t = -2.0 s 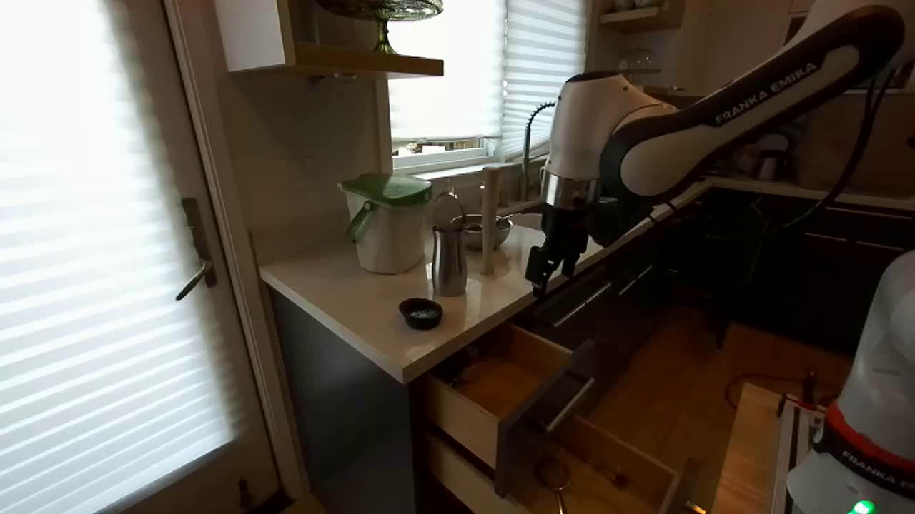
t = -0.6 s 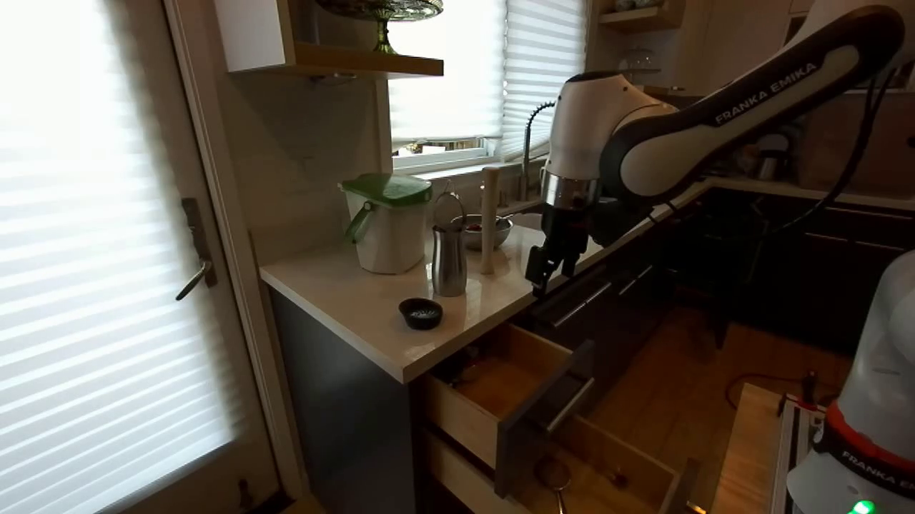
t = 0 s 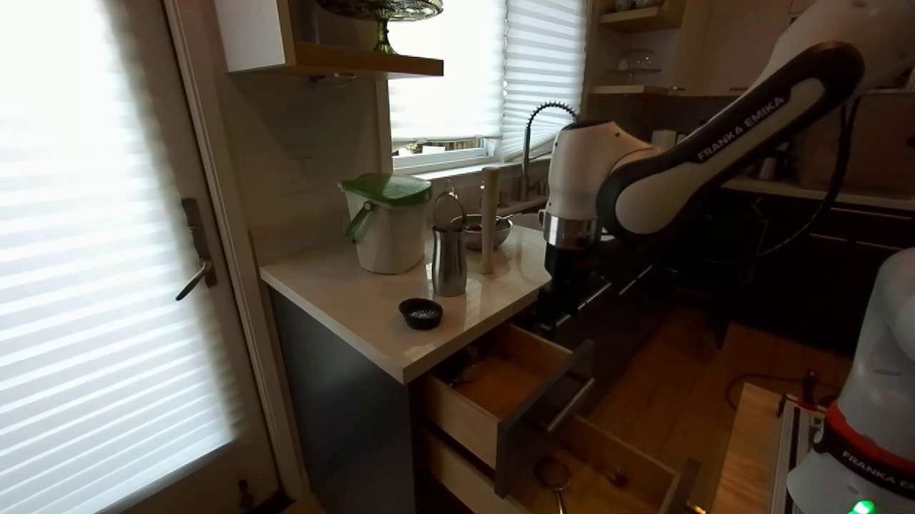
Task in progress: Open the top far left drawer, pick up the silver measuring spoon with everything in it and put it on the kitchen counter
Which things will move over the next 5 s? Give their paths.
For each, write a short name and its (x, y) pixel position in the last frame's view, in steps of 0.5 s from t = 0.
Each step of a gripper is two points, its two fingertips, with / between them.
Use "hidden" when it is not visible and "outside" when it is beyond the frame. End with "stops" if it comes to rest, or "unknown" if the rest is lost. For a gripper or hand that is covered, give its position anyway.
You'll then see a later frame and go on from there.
wooden drawer with dark front: (503, 400) (503, 400) (503, 400) (525, 413) (550, 425) (558, 428) stops
silver measuring spoon set: (463, 366) (463, 366) (463, 366) (492, 377) (527, 399) (536, 404) stops
gripper: (569, 314)/(548, 336) (541, 343)/(525, 364) (535, 370)/(516, 392) (580, 392)/(563, 420) (571, 380)/(546, 407) (557, 366)/(530, 390) (557, 374)/(528, 391) (552, 372)/(522, 387) (544, 375)/(514, 389) (532, 397)/(514, 407) (531, 404)/(524, 409)

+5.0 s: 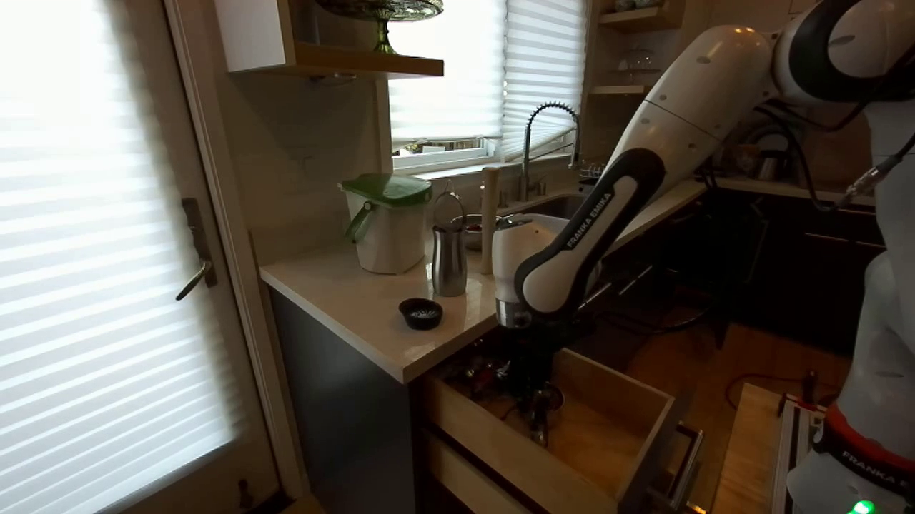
silver measuring spoon set: (542, 408) (554, 385) (566, 361) (566, 332) (566, 302) (569, 281) (573, 260) (575, 245) (566, 247) (556, 250) (552, 253)
gripper: (531, 404)/(524, 409) (552, 400)/(544, 406) (553, 354)/(545, 359) (556, 298)/(547, 302) (555, 296)/(547, 300) (549, 260)/(541, 263) (561, 242)/(554, 246) (567, 240)/(561, 243) (561, 242)/(556, 246) (553, 243)/(549, 247) (547, 248)/(545, 252)

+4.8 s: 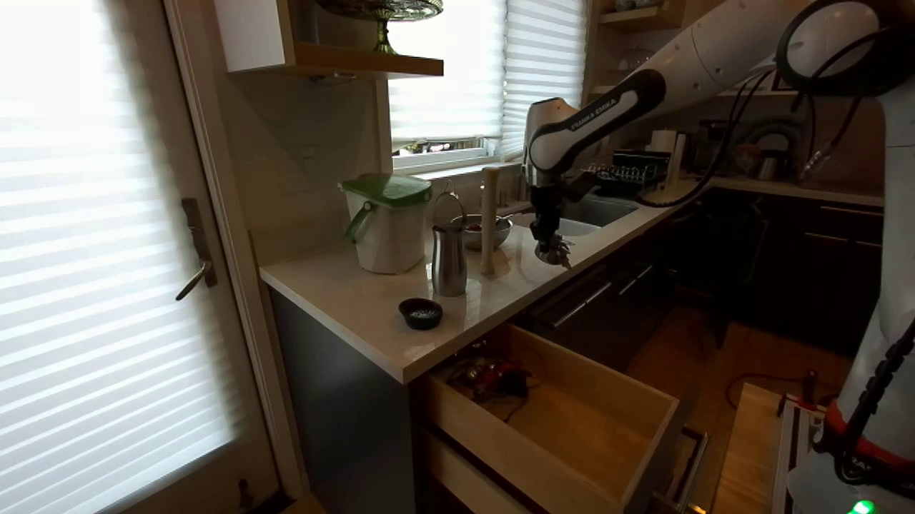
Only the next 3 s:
gripper: (549, 248)/(546, 251) (549, 249)/(546, 252) (545, 251)/(543, 255) (544, 245)/(537, 254) (544, 227)/(533, 240) (561, 215)/(551, 229) (557, 234)/(553, 250)

